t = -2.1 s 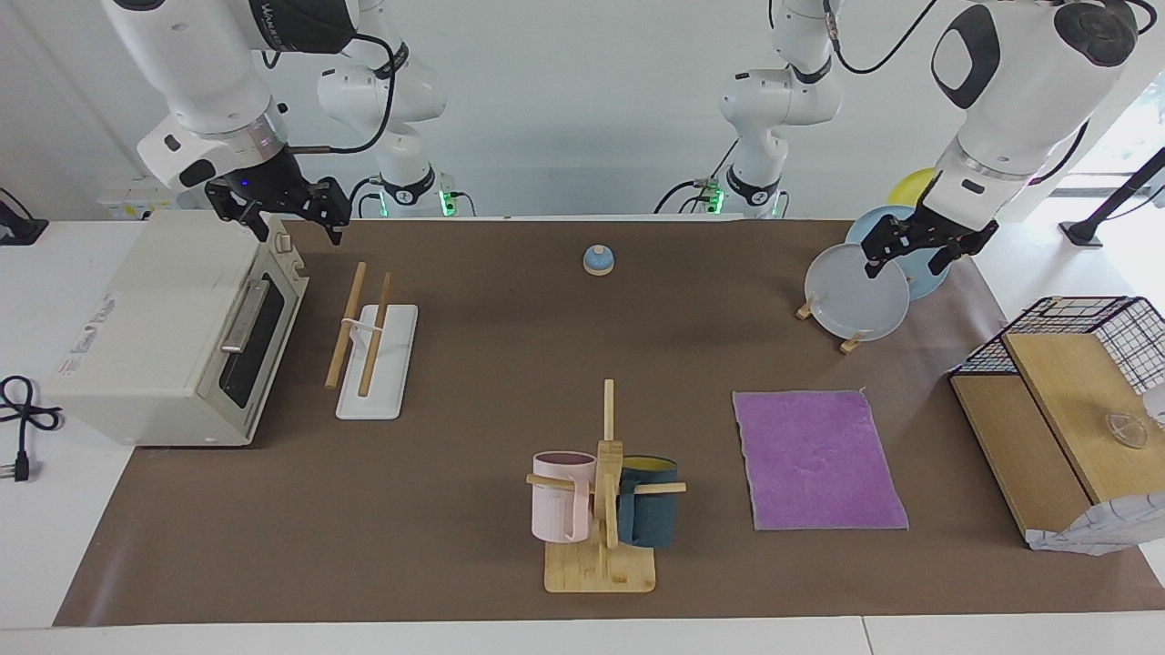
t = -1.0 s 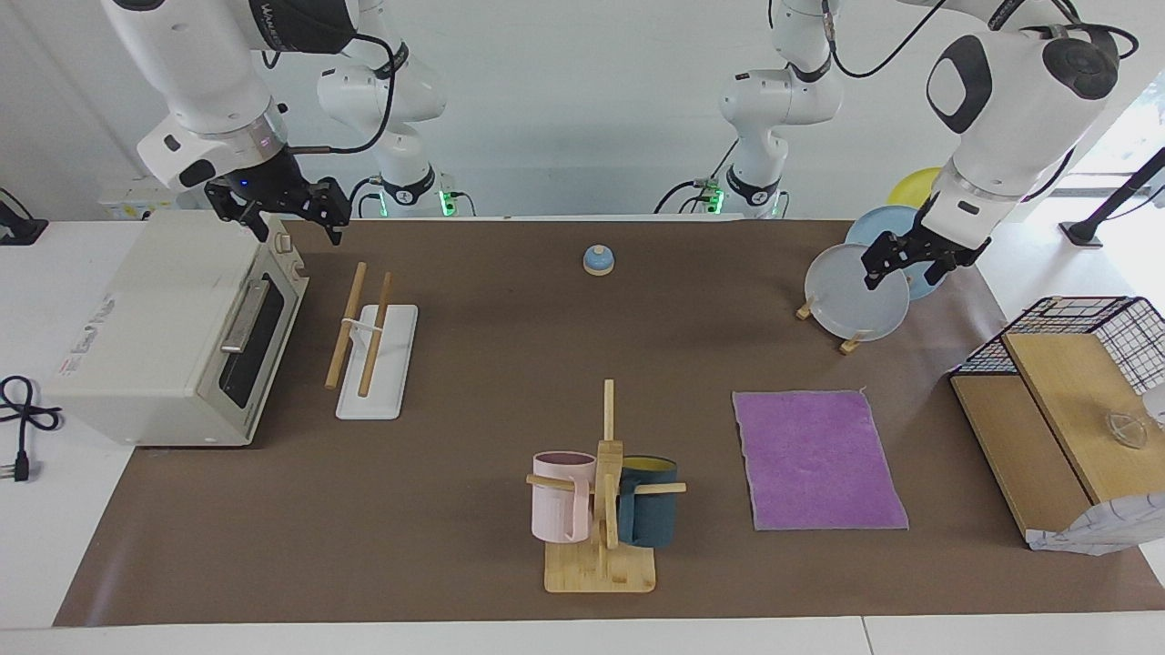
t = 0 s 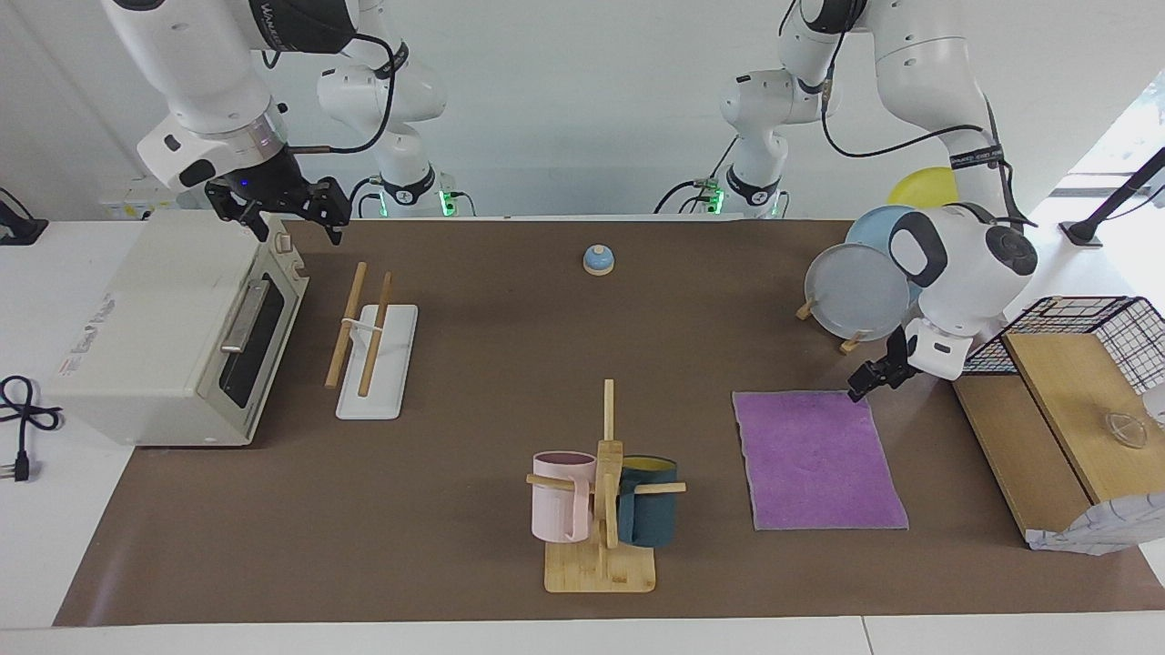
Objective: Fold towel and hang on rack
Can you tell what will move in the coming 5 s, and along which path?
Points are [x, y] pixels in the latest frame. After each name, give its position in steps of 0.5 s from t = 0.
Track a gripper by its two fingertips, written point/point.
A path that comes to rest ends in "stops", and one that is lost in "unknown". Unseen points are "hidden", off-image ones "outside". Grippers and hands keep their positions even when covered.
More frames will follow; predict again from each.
purple and grey towel: [819, 458] [819, 458] [819, 458] [819, 458] [822, 457] [821, 454] [790, 450] [769, 442] stops
robot's left gripper: [857, 398]/[893, 385] [849, 418]/[881, 407] [844, 411]/[874, 400] [855, 409]/[863, 406] [869, 407]/[869, 407] [861, 398]/[862, 398] [776, 387]/[777, 388] [725, 379]/[734, 380] [737, 380]/[786, 380] [782, 391]/[825, 390] [761, 400]/[800, 398]

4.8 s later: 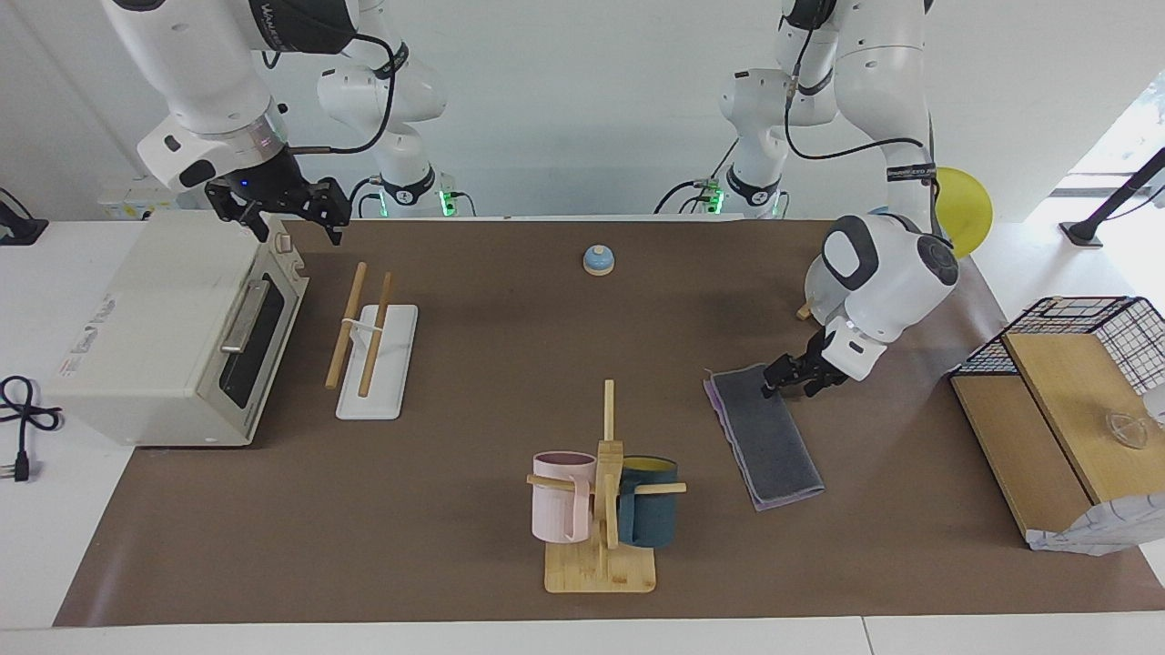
purple and grey towel: [764, 437] [764, 437] [764, 437] [764, 437] [767, 437] [775, 431] [776, 399] [746, 342] [704, 313] [681, 305] [673, 304]
robot's left gripper: [768, 396]/[808, 394] [756, 402]/[792, 400] [755, 402]/[787, 401] [756, 401]/[777, 400] [761, 400]/[764, 400] [770, 398]/[772, 397] [784, 376]/[786, 374] [765, 334]/[765, 330] [714, 297]/[713, 294] [694, 289]/[692, 285] [687, 288]/[685, 284]
robot's right gripper: [266, 236]/[334, 239] [288, 239]/[354, 238] [329, 253]/[387, 250] [356, 245]/[408, 245] [391, 237]/[434, 243] [396, 237]/[437, 242] [415, 240]/[449, 248] [482, 247]/[498, 263] [584, 265]/[594, 287] [633, 277]/[646, 299] [657, 288]/[671, 307]

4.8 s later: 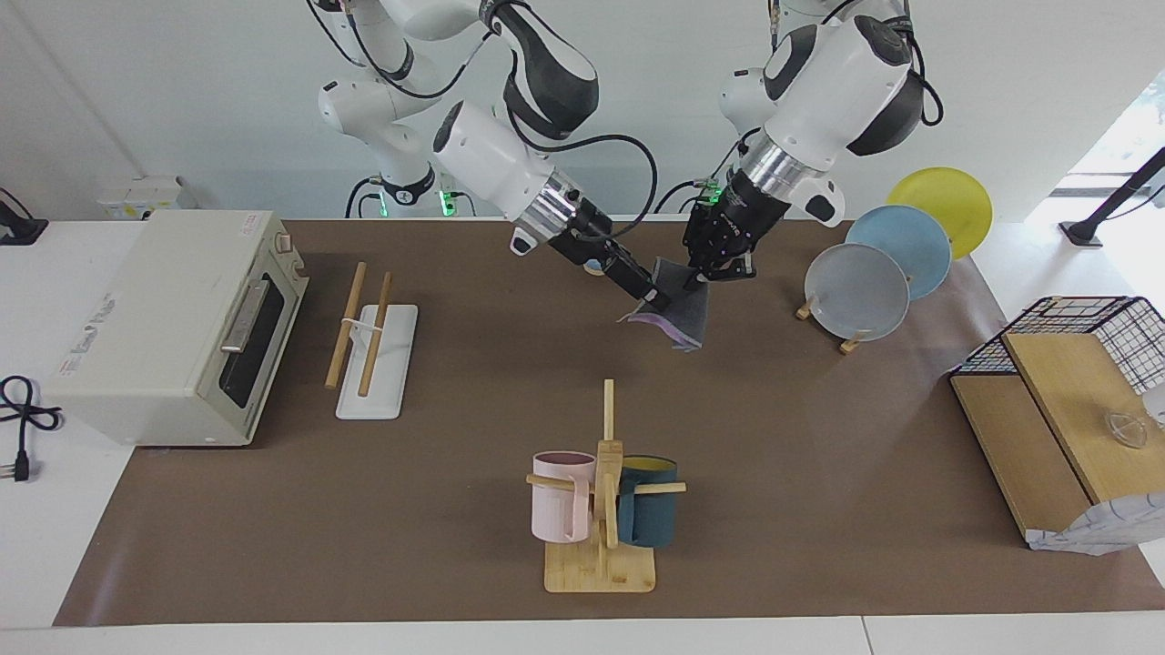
purple and grey towel: [673, 304] [672, 304] [670, 306] [645, 315] [534, 302] [430, 300] [367, 305] [349, 306] [361, 309] [375, 313] [375, 313]
robot's left gripper: [690, 289]/[688, 285] [687, 288]/[685, 285] [687, 289]/[685, 285] [699, 303]/[679, 266] [751, 314]/[743, 274] [841, 320]/[852, 293] [862, 311]/[900, 294] [877, 284]/[929, 276] [872, 275]/[930, 272] [871, 276]/[929, 273] [860, 276]/[920, 274]
robot's right gripper: [651, 285]/[666, 306] [666, 297]/[673, 305] [671, 298]/[671, 299] [648, 298]/[649, 298] [538, 272]/[539, 272] [405, 271]/[406, 271] [343, 284]/[344, 284] [298, 292]/[299, 292] [285, 293]/[303, 289] [238, 259]/[300, 247] [286, 231]/[352, 226]

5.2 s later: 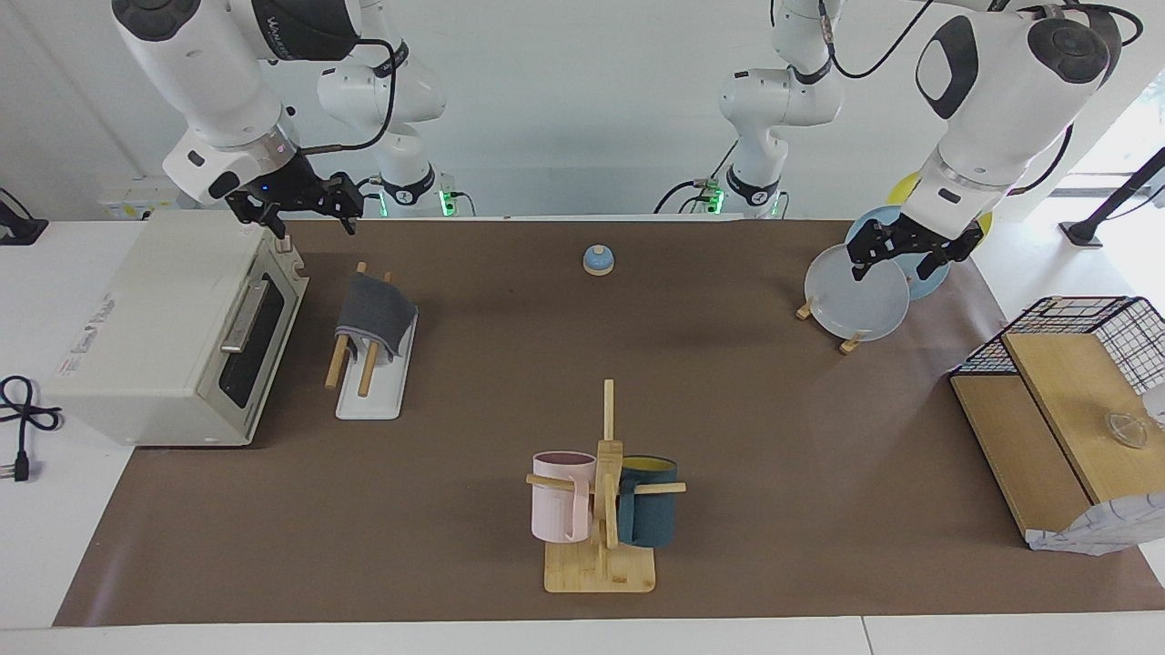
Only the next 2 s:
robot's right gripper: [284, 233]/[349, 229] [269, 230]/[335, 229] [253, 230]/[321, 231] stops

